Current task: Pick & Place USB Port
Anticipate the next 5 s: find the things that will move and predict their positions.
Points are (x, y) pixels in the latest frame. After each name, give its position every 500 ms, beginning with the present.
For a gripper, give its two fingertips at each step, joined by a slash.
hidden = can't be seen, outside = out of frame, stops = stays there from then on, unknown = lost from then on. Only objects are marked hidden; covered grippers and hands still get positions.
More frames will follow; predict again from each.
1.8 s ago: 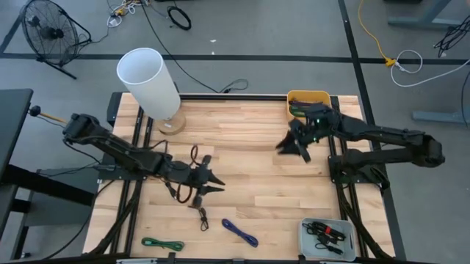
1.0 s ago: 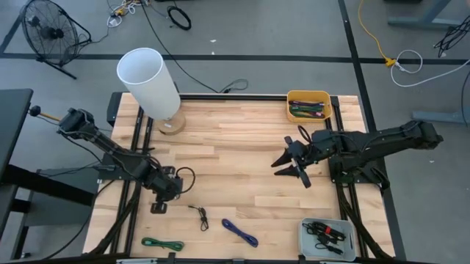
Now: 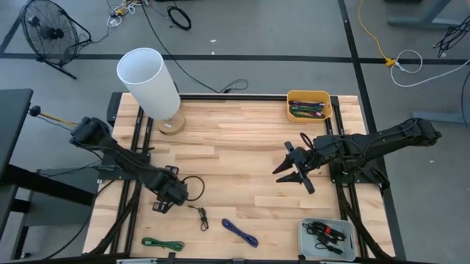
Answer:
small black USB cable: hidden hidden hidden (242, 172) (247, 169) (257, 166) (263, 163) (262, 161) (262, 159) (267, 162) (288, 191)
robot's left gripper: (172, 189)/(169, 196) (176, 186)/(173, 193) (181, 187)/(181, 188) (219, 168)/(220, 169) (251, 164)/(251, 165) (263, 163)/(264, 164) (265, 164)/(265, 165) (265, 164)/(265, 166) (263, 163)/(264, 163) (258, 159)/(258, 164) (240, 158)/(240, 164)
robot's right gripper: (276, 181)/(273, 174) (276, 182)/(273, 174) (276, 183)/(273, 176) (273, 178)/(271, 170) (270, 171)/(268, 163) (269, 169)/(268, 161) (265, 164)/(264, 156) (263, 156)/(263, 156) (263, 158)/(263, 157) (267, 154)/(267, 154) (284, 188)/(284, 188)

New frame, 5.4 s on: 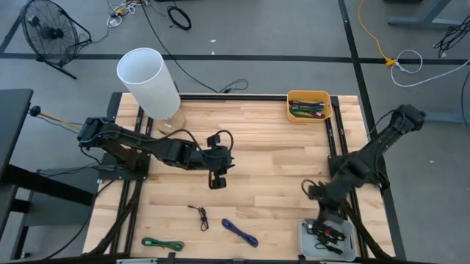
robot's left gripper: (234, 159)/(234, 165) (233, 159)/(234, 165) (233, 159)/(234, 165) (225, 188)/(224, 194) (204, 209)/(205, 214) (207, 221)/(204, 226) (206, 216)/(203, 221) (205, 217)/(202, 221) (204, 216)/(201, 221) (206, 215)/(201, 223) (210, 214)/(210, 216)
robot's right gripper: (317, 222)/(317, 222) (326, 231)/(326, 231) (326, 232)/(325, 230) (309, 230)/(308, 228) (283, 203)/(282, 201) stops

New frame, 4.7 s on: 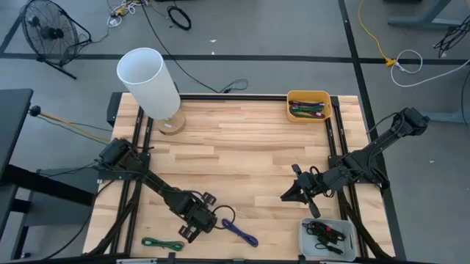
small black USB cable: hidden (203, 222) (246, 188) (258, 179) (261, 176) (262, 175) (262, 173) (273, 183) (302, 210) (319, 232) (316, 232)
robot's left gripper: (205, 217)/(203, 220) (218, 203)/(217, 205) (249, 183)/(249, 185) (264, 170)/(264, 171) (267, 171)/(266, 173) (267, 171)/(266, 173) (267, 171)/(266, 173) (266, 172)/(264, 180) (247, 179)/(245, 186) (244, 183)/(242, 190) (244, 183)/(242, 190)
robot's right gripper: (282, 201)/(281, 199) (282, 201)/(281, 199) (281, 200)/(280, 198) (277, 190)/(277, 188) (275, 181)/(275, 176) (268, 178)/(268, 167) (265, 170)/(265, 169) (269, 170)/(269, 170) (305, 204)/(305, 204) (325, 231)/(325, 231) (325, 233)/(325, 230)

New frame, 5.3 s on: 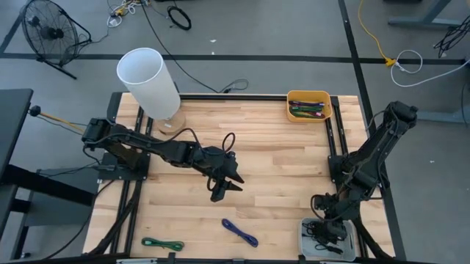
green bundled cable: (162, 243) (162, 243) (162, 243) (162, 243) (162, 243) (163, 242) (164, 239) (181, 220) (214, 192) (264, 168) (267, 172)
robot's left gripper: (244, 183)/(242, 190) (237, 201)/(234, 208) (200, 220)/(199, 226) (170, 241)/(170, 247) (160, 242)/(161, 248) (164, 241)/(165, 247) (165, 243)/(165, 243) (179, 219)/(179, 219) (216, 184)/(216, 185) (259, 165)/(259, 165) (268, 171)/(268, 172)
robot's right gripper: (323, 233)/(323, 229) (301, 227)/(299, 223) (283, 207)/(281, 203) (282, 207)/(280, 202) (282, 207)/(280, 202) (282, 207)/(280, 202) (282, 207)/(280, 202) (282, 205)/(280, 200) (281, 204)/(280, 199) (279, 198)/(278, 193) (278, 192)/(277, 188)

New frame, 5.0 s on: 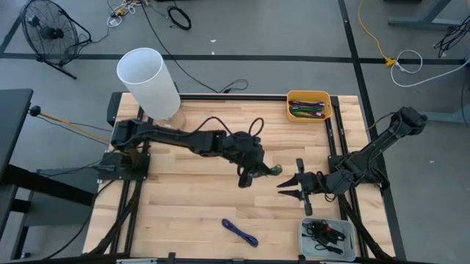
green bundled cable: (267, 172) (268, 178) (269, 175) (270, 174) (278, 165) (296, 132) (303, 111) stops
robot's left gripper: (268, 171)/(268, 172) (271, 178)/(271, 178) (271, 176)/(271, 176) (271, 174)/(271, 176) (262, 171)/(261, 174) (247, 174)/(246, 179) stops
robot's right gripper: (278, 192)/(277, 188) (276, 183)/(276, 176) (272, 181)/(272, 168) (268, 172)/(268, 171) (270, 170)/(270, 170) (290, 129)/(291, 128) (307, 101)/(308, 101) (316, 96)/(317, 96) (314, 95)/(315, 95) (312, 100)/(315, 97) (313, 99)/(321, 93)

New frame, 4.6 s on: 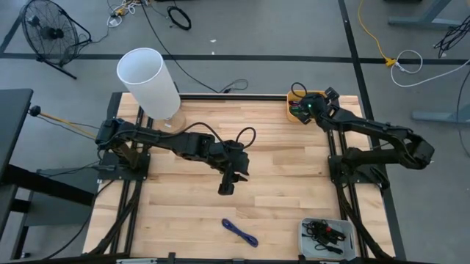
robot's right gripper: (312, 100)/(315, 97) (312, 98)/(321, 92) (311, 96)/(321, 90) (313, 96)/(315, 95) (309, 97)/(320, 92) (307, 91)/(318, 88) (308, 93)/(317, 90) (308, 97)/(317, 95) (304, 102)/(312, 98) (303, 104)/(311, 100) (291, 117)/(298, 112)

